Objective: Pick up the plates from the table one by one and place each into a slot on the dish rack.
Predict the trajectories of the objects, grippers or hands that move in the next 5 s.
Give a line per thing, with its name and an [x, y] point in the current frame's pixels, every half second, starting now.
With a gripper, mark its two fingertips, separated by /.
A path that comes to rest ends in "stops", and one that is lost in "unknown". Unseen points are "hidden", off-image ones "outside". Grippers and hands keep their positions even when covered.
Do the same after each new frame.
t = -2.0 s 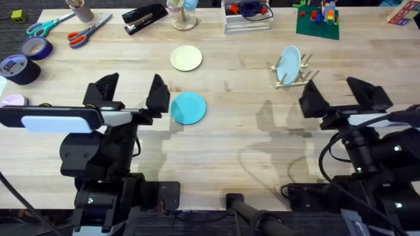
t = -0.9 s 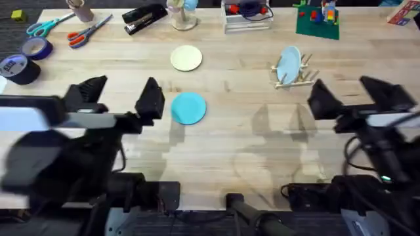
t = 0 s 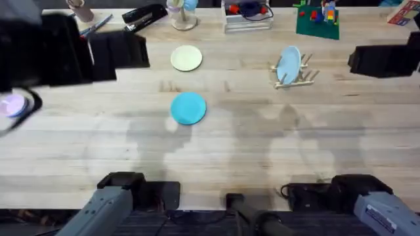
teal plate: [188, 108] [188, 108] [188, 108] [188, 108] [189, 108] [190, 107] [191, 106] [192, 105] [194, 103] stops
robot's left gripper: [87, 64]/[137, 57] [93, 62]/[142, 54] [120, 65]/[120, 65] [133, 70]/[133, 70] [169, 94]/[170, 94] [172, 102]/[172, 102] [175, 106]/[175, 106] [185, 102]/[185, 102] stops
robot's right gripper: [356, 59]/[409, 55] [354, 61]/[406, 58] [354, 61]/[406, 58] [354, 61]/[406, 58] [354, 61]/[406, 58] [354, 61]/[406, 58] [354, 61]/[406, 58] [353, 67]/[405, 64] [332, 67]/[373, 65] [276, 58]/[300, 67] [215, 75]/[238, 80]

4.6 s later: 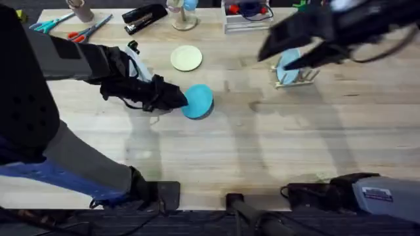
teal plate: [196, 101] [196, 101] [196, 101] [196, 101] [195, 100] [199, 102] [235, 81] [297, 56] [319, 51] [330, 51] [340, 51]
robot's left gripper: [185, 102]/[185, 102] [185, 102]/[185, 102] [185, 102]/[185, 102] [185, 102]/[185, 102] [185, 102]/[185, 102] [182, 104]/[182, 104] [160, 81]/[160, 81] [141, 87]/[141, 87] [121, 90]/[155, 85] stops
robot's right gripper: [262, 57]/[285, 66] [211, 80]/[234, 84] [196, 88]/[219, 92] [188, 94]/[211, 98] [201, 95]/[201, 95] [201, 97]/[201, 97] [240, 78]/[240, 78] [306, 48]/[306, 48] [343, 47]/[343, 47] [345, 47]/[345, 47] [349, 46]/[349, 46]

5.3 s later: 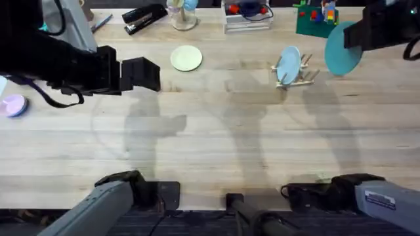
teal plate: [344, 48] [341, 48] [328, 50] [319, 48] [312, 53] [306, 56] [300, 60] [297, 63] stops
robot's left gripper: [120, 90]/[155, 85] [120, 90]/[155, 85] [120, 90]/[155, 85] [120, 90]/[155, 85] [120, 90]/[155, 85] [120, 90]/[155, 85] [120, 90]/[155, 85] [120, 90]/[155, 85] [121, 92]/[155, 86] [122, 87]/[154, 82] [148, 58]/[148, 58]
robot's right gripper: [353, 43]/[353, 43] [351, 43]/[351, 43] [336, 46]/[336, 46] [326, 44]/[326, 44] [319, 49]/[319, 49] [313, 48]/[313, 48] [307, 55]/[307, 55] [305, 55]/[310, 55] [315, 43]/[323, 42] [285, 34]/[319, 32] [242, 17]/[274, 14]

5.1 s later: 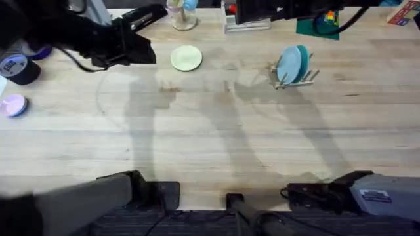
robot's left gripper: [152, 58]/[152, 58] [163, 48]/[163, 48] [172, 57]/[172, 57] [172, 53]/[172, 53] [174, 58]/[174, 58] stops
robot's right gripper: [241, 19]/[272, 17] [236, 28]/[266, 27] [236, 29]/[266, 28] [236, 29]/[266, 28] [236, 29]/[266, 28] [227, 34]/[256, 34] [213, 44]/[241, 44] [196, 48]/[222, 50] [188, 48]/[212, 54] [181, 52]/[202, 58] [191, 54]/[191, 54]

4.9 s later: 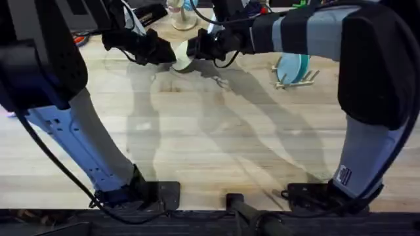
cream plate: [183, 56] [181, 59] [191, 58] [226, 46] [277, 46] [328, 46] [342, 47] [344, 47] [339, 47] [339, 45] [333, 45]
robot's left gripper: [173, 58]/[173, 58] [164, 60]/[164, 60] [146, 49]/[146, 49] [116, 45]/[116, 45] [106, 56]/[106, 56] [82, 59]/[129, 53] stops
robot's right gripper: [191, 54]/[191, 54] [188, 57]/[188, 57] [195, 56]/[195, 56] [237, 38]/[237, 38] [317, 35]/[317, 35] [349, 43]/[349, 43] [350, 42]/[350, 42] [360, 41]/[360, 41] [349, 42]/[349, 42] [349, 39]/[349, 39] [344, 40]/[344, 40]

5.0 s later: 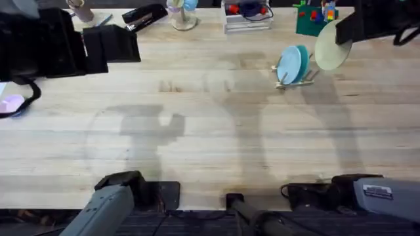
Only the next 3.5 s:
cream plate: [333, 45] [327, 50] [320, 54] [313, 58] [311, 60] [309, 61] [305, 63] [304, 64]
robot's right gripper: [344, 40]/[344, 40] [335, 46]/[335, 46] [328, 47]/[328, 47] [322, 52]/[322, 52] [319, 48]/[319, 48] [315, 55]/[315, 55] [312, 55]/[316, 55] [311, 56]/[317, 55]

